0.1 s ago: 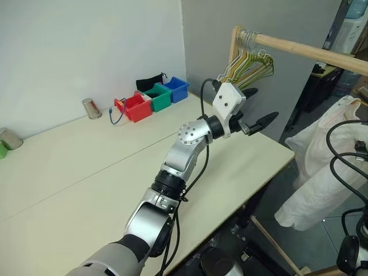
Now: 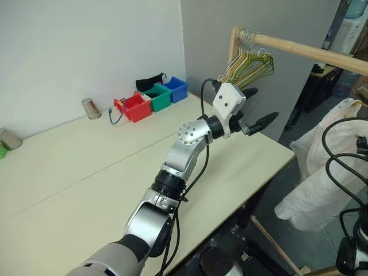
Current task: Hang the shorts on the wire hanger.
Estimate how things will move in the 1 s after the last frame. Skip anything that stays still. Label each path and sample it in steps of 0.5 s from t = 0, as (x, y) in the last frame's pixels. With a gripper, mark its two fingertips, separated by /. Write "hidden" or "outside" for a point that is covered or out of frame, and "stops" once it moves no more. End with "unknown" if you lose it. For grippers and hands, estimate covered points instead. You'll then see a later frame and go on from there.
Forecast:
left gripper: (258, 90)/(279, 113) (207, 94)/(233, 110) (156, 98)/(186, 108)

